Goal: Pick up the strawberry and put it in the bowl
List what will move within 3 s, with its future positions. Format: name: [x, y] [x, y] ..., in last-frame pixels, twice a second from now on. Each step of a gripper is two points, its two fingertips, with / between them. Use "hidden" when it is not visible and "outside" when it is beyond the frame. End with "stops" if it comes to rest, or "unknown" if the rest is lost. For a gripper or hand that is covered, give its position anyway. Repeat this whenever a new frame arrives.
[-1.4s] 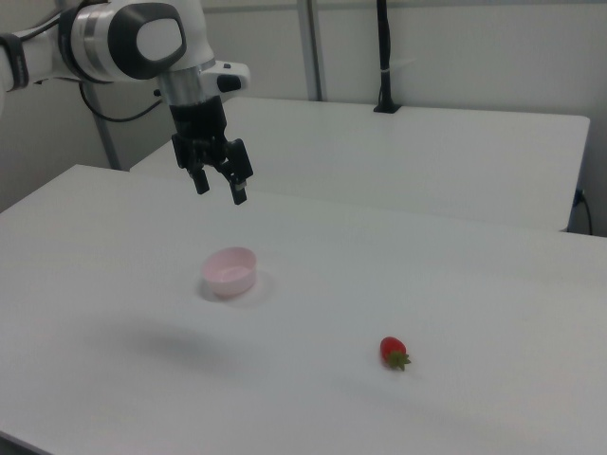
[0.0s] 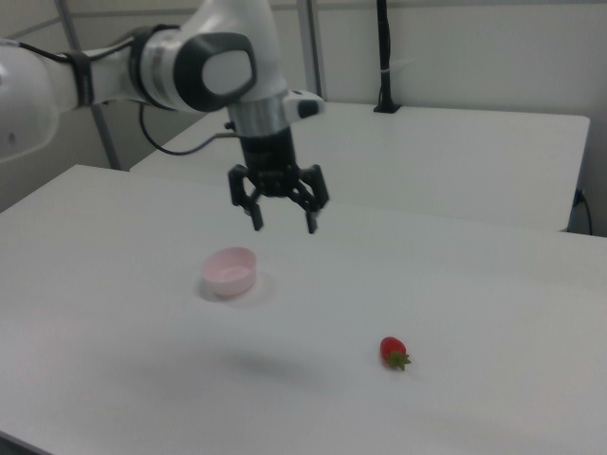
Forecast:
red strawberry: [394, 353] [394, 353] [394, 353] [394, 353] [391, 344] [338, 303] [284, 265]
gripper: [310, 230]/[261, 228] [385, 277]/[333, 277] [415, 335]/[366, 335] [414, 356]/[379, 357] [408, 357]/[385, 358] [371, 314]/[350, 314] [263, 262]/[244, 263]

